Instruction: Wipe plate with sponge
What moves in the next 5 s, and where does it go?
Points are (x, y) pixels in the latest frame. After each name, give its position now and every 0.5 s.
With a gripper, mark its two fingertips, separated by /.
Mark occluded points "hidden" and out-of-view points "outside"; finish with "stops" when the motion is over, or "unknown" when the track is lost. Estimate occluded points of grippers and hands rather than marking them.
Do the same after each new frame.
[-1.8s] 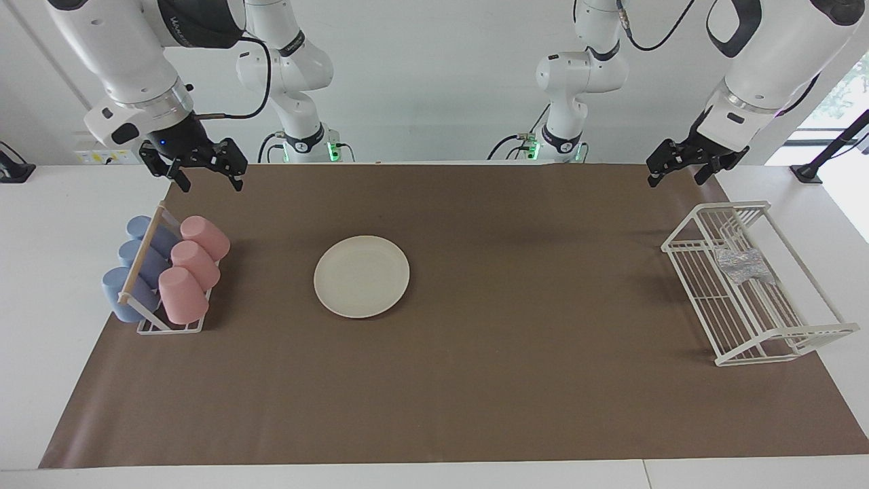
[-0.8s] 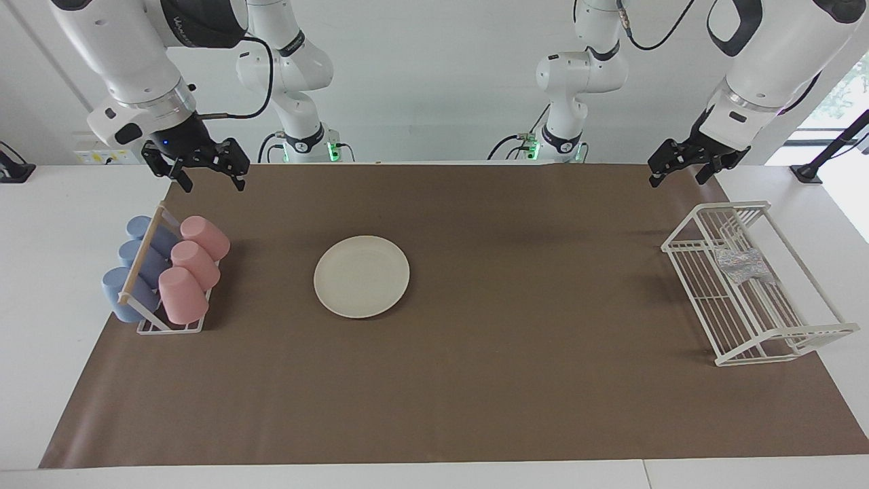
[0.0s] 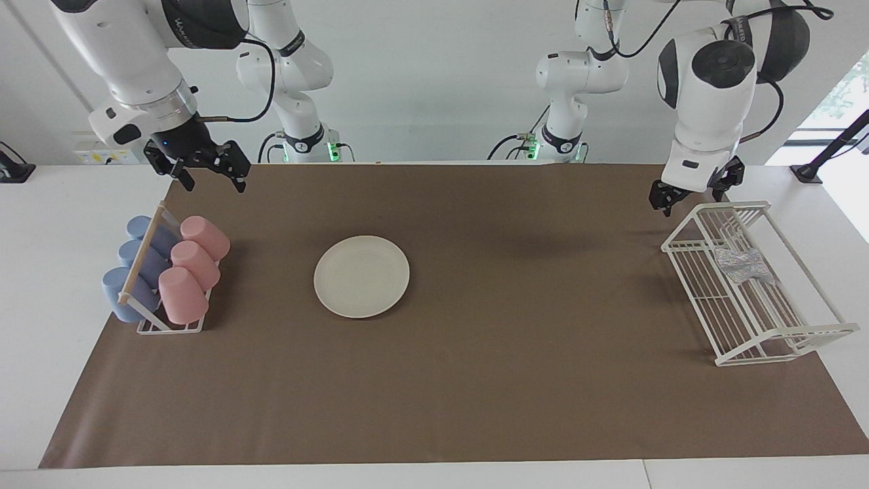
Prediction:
silver mesh sponge: (743, 265) (743, 265) (743, 263) (744, 262) (718, 249) (672, 224) (571, 186) (521, 178) (477, 171) (468, 170) (469, 171)
robot's left gripper: (686, 238)/(734, 221) (708, 275)/(751, 257) (719, 274)/(752, 260) (738, 269)/(740, 269) (722, 242)/(724, 241) (662, 201)/(663, 201) (586, 176)/(586, 177) (525, 159)/(525, 159) (487, 166)/(486, 167) stops
robot's right gripper: (202, 185)/(249, 189) (236, 168)/(276, 184) (265, 157)/(298, 181) (274, 155)/(302, 182) (309, 147)/(331, 176) (327, 146)/(343, 178) (349, 136)/(364, 168) (397, 136)/(404, 167) (432, 123)/(436, 154) (446, 136)/(450, 164) (463, 145)/(470, 172)

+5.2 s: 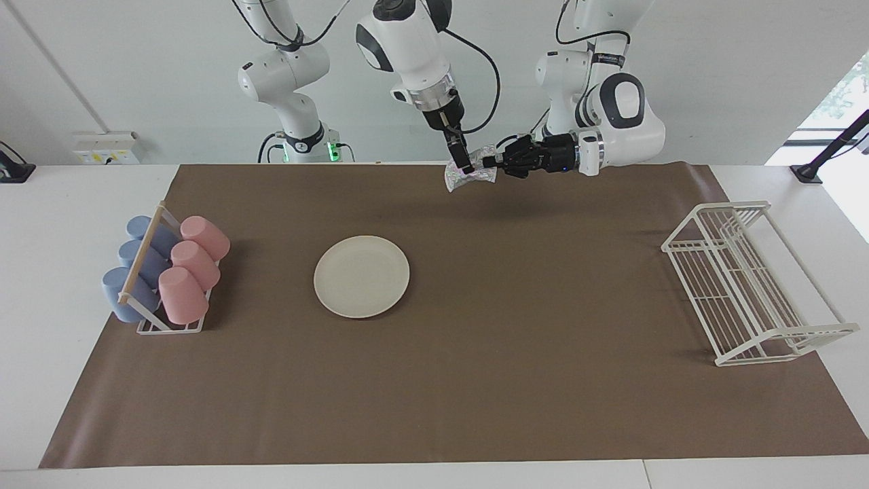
silver mesh sponge: (470, 171) (474, 171) (474, 171) (469, 173) (420, 204) (394, 248) (375, 269) (357, 276) (385, 266) (382, 268) (358, 277)
robot's left gripper: (485, 163)/(485, 164) (486, 162)/(486, 163) (486, 162)/(486, 163) (487, 156)/(486, 168) (495, 148)/(492, 172) (498, 168)/(502, 189) (527, 187)/(544, 200) (554, 198)/(582, 205) (563, 202)/(591, 207) stops
robot's right gripper: (463, 146)/(470, 173) (470, 157)/(474, 174) (473, 168)/(473, 170) (459, 173)/(461, 175) (413, 204)/(415, 206) (382, 257)/(384, 259) (378, 265)/(379, 267) (343, 280)/(345, 282) (379, 267)/(381, 269) (369, 271)/(370, 273) (357, 276)/(359, 277)

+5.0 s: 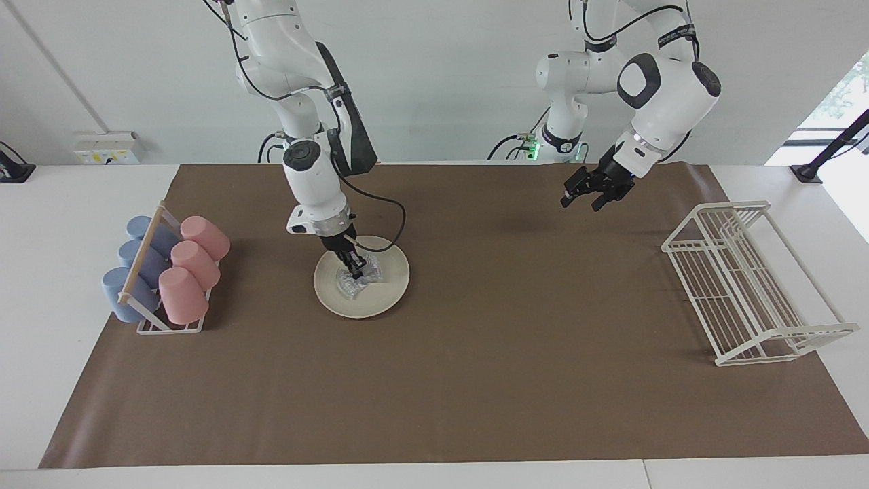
silver mesh sponge: (357, 277) (388, 266) (403, 247) (428, 197) (444, 163) (452, 155) (452, 155) stops
robot's left gripper: (564, 205)/(592, 209) (564, 205)/(592, 209) (565, 206)/(593, 210) (551, 196)/(567, 204) (521, 158)/(524, 174) (496, 134)/(502, 161) (477, 131)/(485, 158) (466, 137)/(473, 157) (465, 146)/(466, 148) stops
robot's right gripper: (356, 276)/(358, 278) (384, 265)/(385, 267) (404, 247)/(406, 249) (425, 199)/(427, 202) (449, 155)/(451, 158) (450, 154)/(452, 156) (450, 154)/(452, 156) (450, 154)/(451, 156) (450, 155)/(451, 157) (448, 154)/(451, 158) (379, 161)/(411, 175)

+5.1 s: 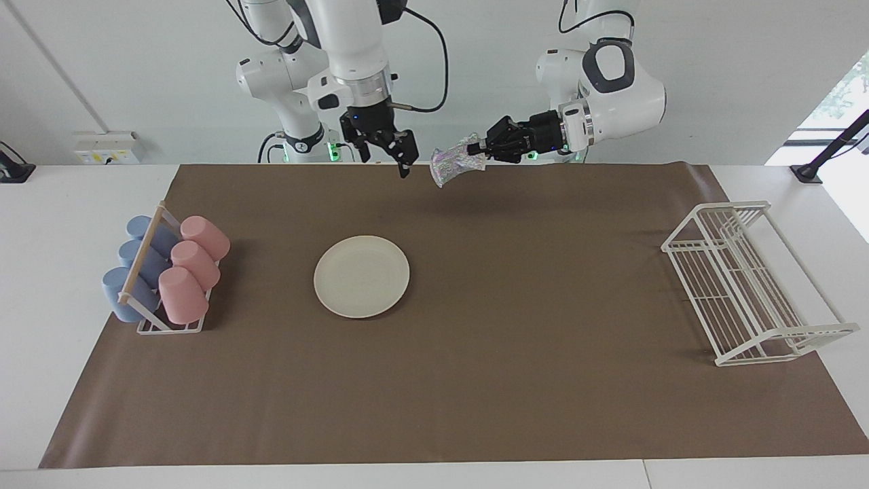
silver mesh sponge: (458, 160) (502, 183) (554, 194) (612, 196) (673, 209) (735, 226) (740, 252) (743, 261) stops
robot's left gripper: (475, 155)/(475, 156) (509, 174)/(510, 175) (560, 182)/(561, 182) (621, 183)/(623, 182) (682, 197)/(684, 196) (718, 219)/(720, 218) (721, 251)/(723, 250) (727, 258)/(729, 257) (722, 262)/(731, 259) (703, 269)/(743, 252) (693, 265)/(736, 246)
robot's right gripper: (352, 166)/(390, 179) (273, 192)/(317, 195) (235, 196)/(281, 193) (225, 193)/(272, 190) (213, 198)/(261, 191) (205, 198)/(252, 193) (201, 196)/(248, 195) (194, 196)/(242, 195) stops

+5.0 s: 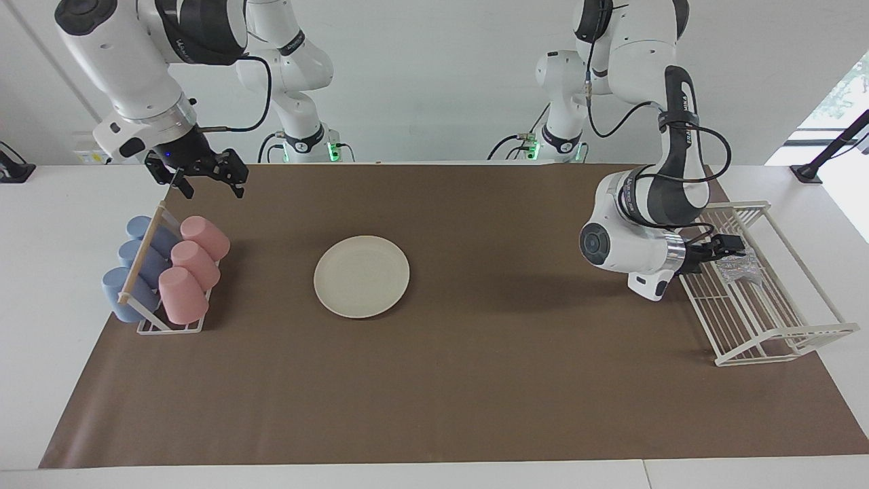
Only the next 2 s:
robot's left gripper: (693, 265)/(736, 246) (687, 230)/(733, 208) (672, 176)/(714, 163) (651, 177)/(689, 167) (647, 194)/(686, 186)

